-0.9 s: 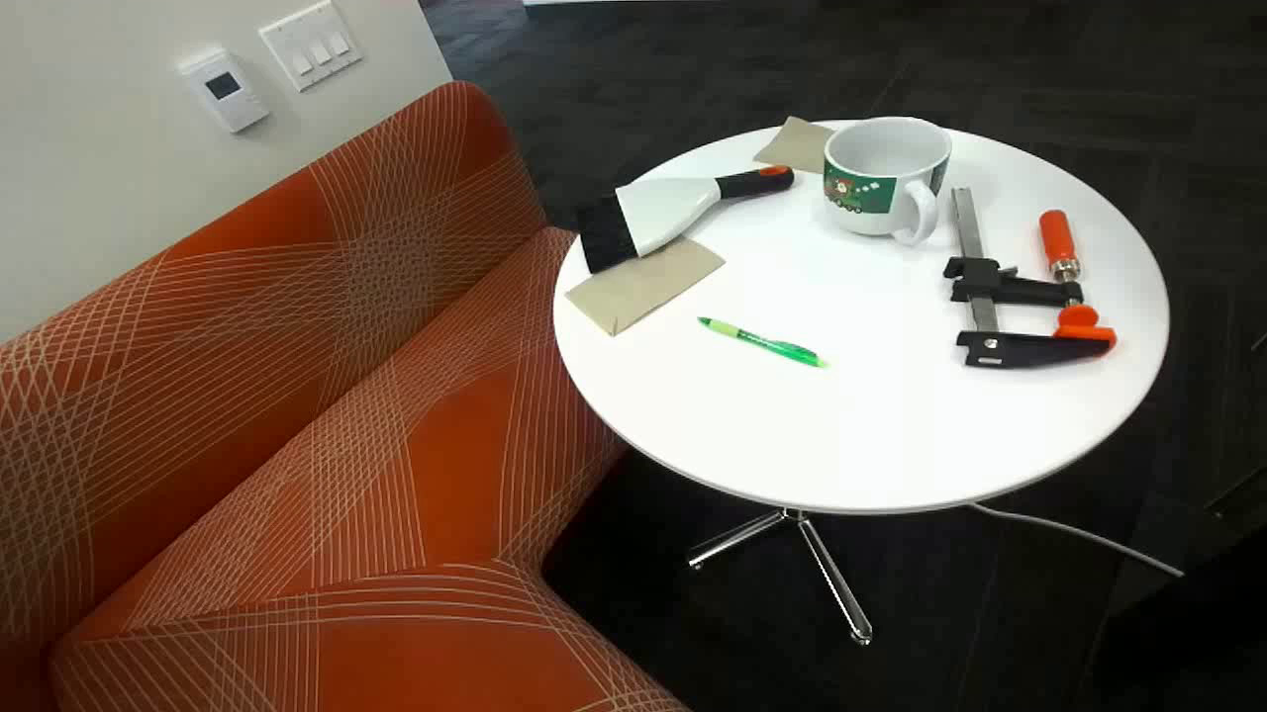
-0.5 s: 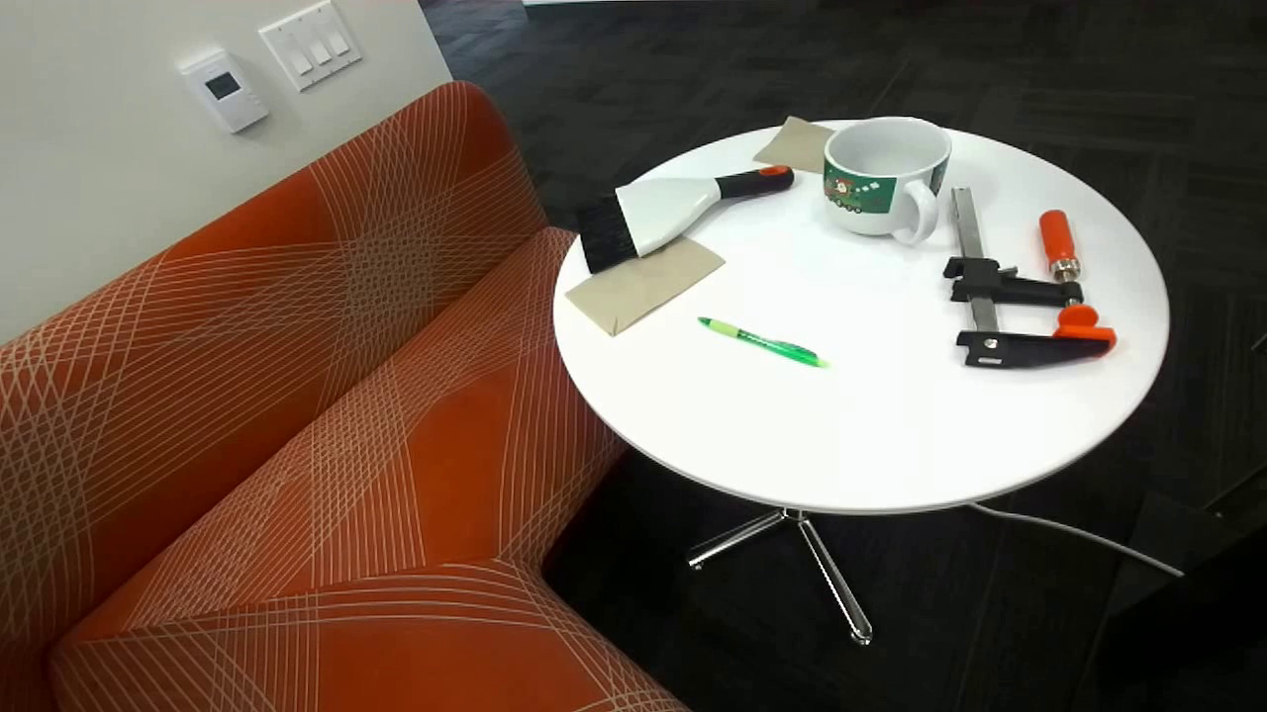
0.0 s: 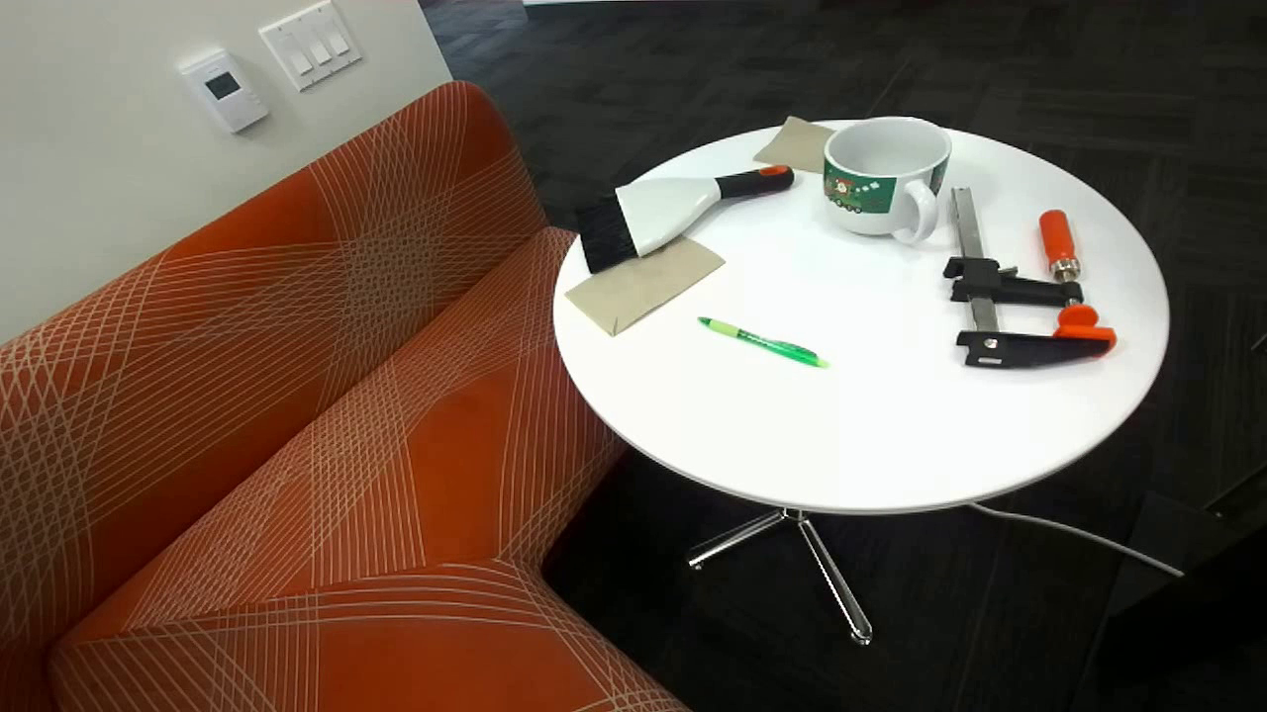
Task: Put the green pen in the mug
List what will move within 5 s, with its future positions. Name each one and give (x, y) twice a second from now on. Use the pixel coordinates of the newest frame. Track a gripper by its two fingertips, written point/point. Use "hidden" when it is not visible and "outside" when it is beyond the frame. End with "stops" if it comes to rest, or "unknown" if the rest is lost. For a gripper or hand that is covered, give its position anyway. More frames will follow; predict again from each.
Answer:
gripper: outside outside outside (962, 11)/(929, 76) (884, 83)/(840, 155) (881, 88)/(837, 159) (853, 126)/(808, 195) (818, 189)/(776, 258) (779, 240)/(740, 306) (758, 267)/(715, 328) (754, 284)/(710, 341)

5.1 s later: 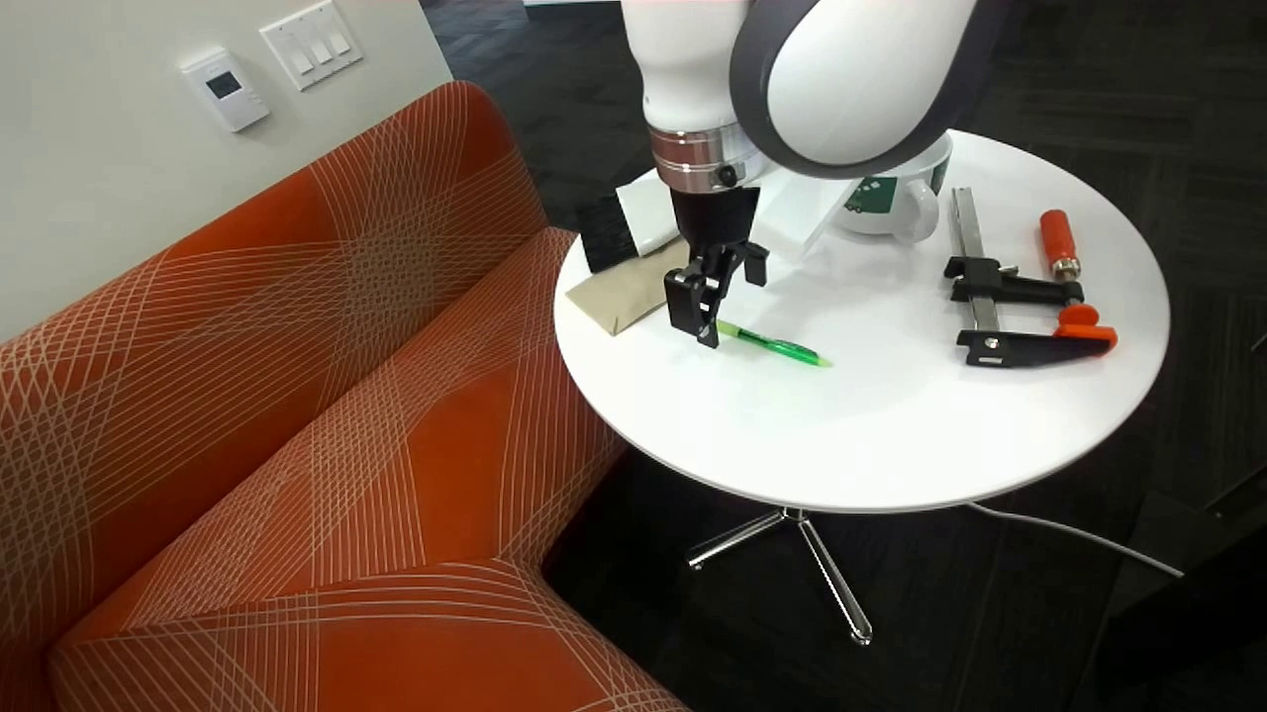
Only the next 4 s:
green pen: (762, 342) (763, 341) (768, 328) (753, 200) (795, 42) (836, 2) (868, 44) (885, 103) (885, 134)
gripper: (753, 285)/(711, 342) (740, 308)/(721, 333) (729, 309)/(723, 316) (712, 180)/(703, 187) outside/(756, 1) outside (863, 6)/(850, 10) (884, 69)/(872, 73) (890, 83)/(858, 94)

